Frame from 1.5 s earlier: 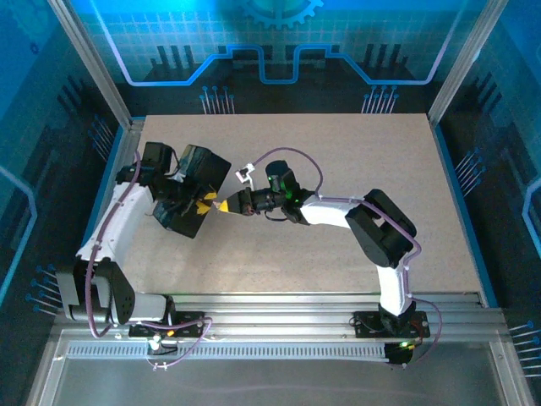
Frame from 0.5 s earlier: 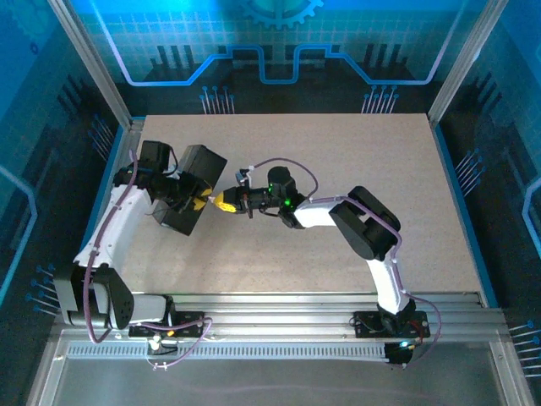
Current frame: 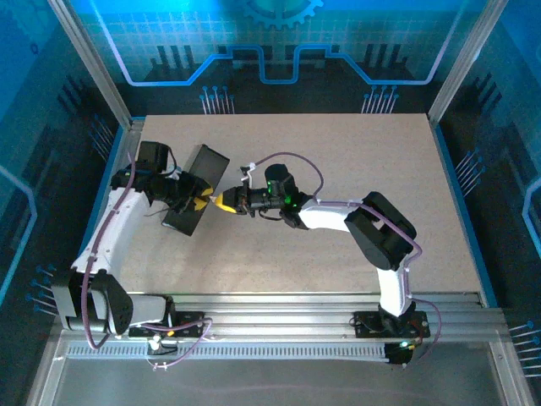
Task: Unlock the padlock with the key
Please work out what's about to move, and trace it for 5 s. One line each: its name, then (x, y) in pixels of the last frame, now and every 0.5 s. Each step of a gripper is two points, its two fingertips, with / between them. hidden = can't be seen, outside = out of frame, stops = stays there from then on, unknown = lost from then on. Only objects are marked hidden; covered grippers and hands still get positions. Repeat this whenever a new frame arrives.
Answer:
black tin box with Starry Night lid: (194, 189) (196, 192) (198, 194) (196, 192) (201, 193) (201, 193) (199, 193) (198, 193) (194, 196) (191, 200) (191, 200)
robot's left gripper: (207, 200)/(212, 193) (211, 203)/(215, 196) (215, 208)/(219, 201) (213, 204)/(217, 198) (215, 205)/(219, 198) (215, 205)/(219, 198) (214, 204)/(218, 197) (210, 202)/(214, 195) (211, 209)/(215, 201) stops
robot's right gripper: (216, 202)/(216, 203) (217, 207)/(217, 207) (221, 213)/(221, 213) (217, 207)/(217, 207) (225, 205)/(228, 205) (226, 207)/(229, 206) (223, 204)/(223, 204) (219, 201)/(219, 201) (244, 207)/(250, 201) (234, 211)/(237, 200) (222, 210)/(223, 202)

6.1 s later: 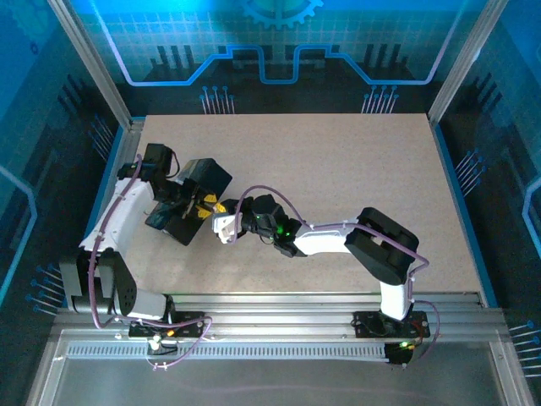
black tin box with Starry Night lid: (189, 200) (189, 199) (195, 202) (195, 202) (191, 199) (188, 198) (186, 200) (187, 200) (194, 200) (202, 199) (203, 199)
small black padlock: (206, 206) (206, 204) (209, 202) (207, 198) (200, 190) (194, 186) (190, 182) (192, 182) (198, 181) (206, 180) (207, 179)
small silver keys on a ring: (216, 210) (217, 207) (220, 205) (219, 202) (213, 195) (208, 190) (202, 184) (206, 181) (211, 184) (216, 184) (217, 184)
robot's left gripper: (211, 210)/(215, 203) (212, 208)/(215, 200) (214, 207)/(218, 198) (214, 201)/(220, 184) (195, 174)/(198, 158) (158, 181)/(167, 168) (162, 193)/(170, 185) (164, 195)/(171, 187) (171, 194)/(179, 186) (182, 190)/(189, 183) (183, 189)/(190, 182)
robot's right gripper: (218, 208)/(218, 206) (218, 207)/(219, 205) (222, 205)/(222, 205) (224, 202)/(224, 202) (218, 192)/(218, 192) (214, 193)/(214, 193) (205, 188)/(206, 187) (216, 184)/(220, 178) (205, 179)/(209, 167) (211, 183)/(212, 169) (211, 181)/(211, 174)

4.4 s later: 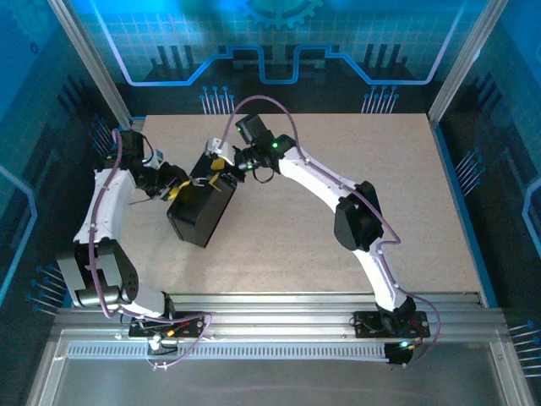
black tin box with Starry Night lid: (202, 199) (203, 199) (204, 200) (207, 201) (218, 192) (226, 176) (227, 168) (229, 167) (236, 168) (242, 167) (245, 165)
small black padlock: (205, 180) (207, 179) (208, 180) (211, 182) (221, 173) (226, 160) (227, 154) (230, 152) (236, 153) (241, 151) (245, 147)
small silver keys on a ring: (216, 184) (217, 184) (218, 185) (221, 186) (230, 178) (234, 166) (235, 160) (237, 158) (243, 159) (248, 158) (252, 154)
robot's left gripper: (181, 190)/(188, 183) (183, 189)/(190, 182) (183, 192)/(192, 183) (183, 193)/(191, 184) (188, 194)/(195, 186) (205, 198)/(213, 191) (208, 200)/(217, 193) (197, 179)/(209, 172) (216, 172)/(224, 168) (230, 172)/(235, 171) (233, 169)/(236, 168)
robot's right gripper: (211, 184)/(213, 170) (211, 182)/(211, 174) (213, 184)/(215, 178) (217, 182)/(219, 176) (227, 172)/(231, 167) (234, 159)/(240, 156) (232, 153)/(239, 152) (238, 155)/(244, 154) (240, 156)/(247, 154) (245, 152)/(252, 150) (240, 141)/(247, 140)

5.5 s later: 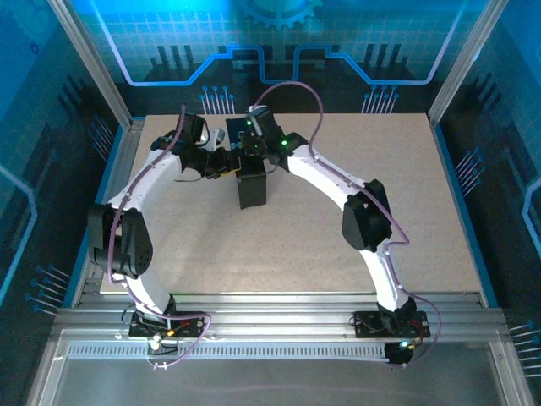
black tin box with Starry Night lid: (248, 163) (249, 163) (250, 163) (250, 163) (250, 163) (250, 163) (255, 163) (261, 163) (267, 163) (272, 164) (278, 165)
small black padlock: (249, 142) (278, 163) (308, 184) (318, 191) stops
small silver keys on a ring: (255, 150) (282, 173) (309, 197) (318, 205) stops
robot's left gripper: (234, 171)/(240, 168) (234, 178)/(243, 173) (223, 168)/(233, 162) (211, 170)/(221, 163) (201, 180)/(213, 173) (200, 182)/(212, 175) (200, 184)/(211, 176) (214, 185)/(226, 179) (228, 186)/(241, 181) (232, 181)/(244, 175) (237, 180)/(249, 176)
robot's right gripper: (249, 139)/(256, 138) (294, 155)/(301, 155) (317, 190)/(323, 190) (301, 173)/(320, 171) (255, 154)/(285, 150) (238, 162)/(267, 157) (235, 165)/(262, 160) (260, 168)/(284, 174) (265, 180)/(288, 184) (264, 184)/(285, 191) (277, 183)/(296, 192)

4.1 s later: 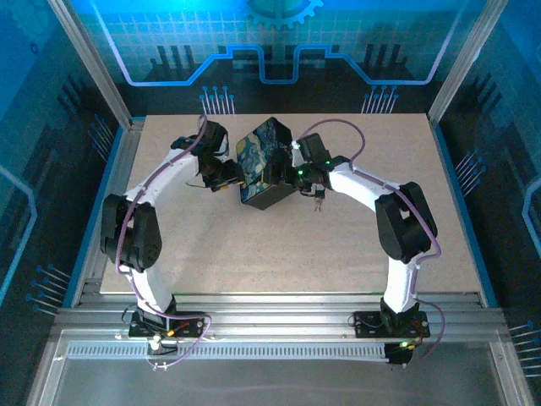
black tin box with Starry Night lid: (268, 163) (273, 164) (279, 165) (280, 164) (253, 178) (254, 179) (266, 176) (271, 178) (251, 186) (230, 193) (220, 193)
robot's left gripper: (228, 186)/(240, 182) (234, 180)/(246, 175) (238, 181)/(249, 177) (232, 197)/(244, 193) (232, 178)/(245, 173) (232, 179)/(245, 175) (241, 176)/(253, 172) (245, 172)/(257, 168) (232, 173)/(246, 168) (197, 185)/(222, 174) (170, 193)/(199, 190)
robot's right gripper: (265, 180)/(288, 185) (266, 185)/(286, 192) (281, 181)/(300, 190) (289, 177)/(307, 187) (261, 190)/(278, 200) (259, 194)/(278, 201) (279, 188)/(296, 196) (291, 181)/(307, 191) (267, 196)/(285, 203) (295, 181)/(316, 184) (338, 190)/(365, 188)

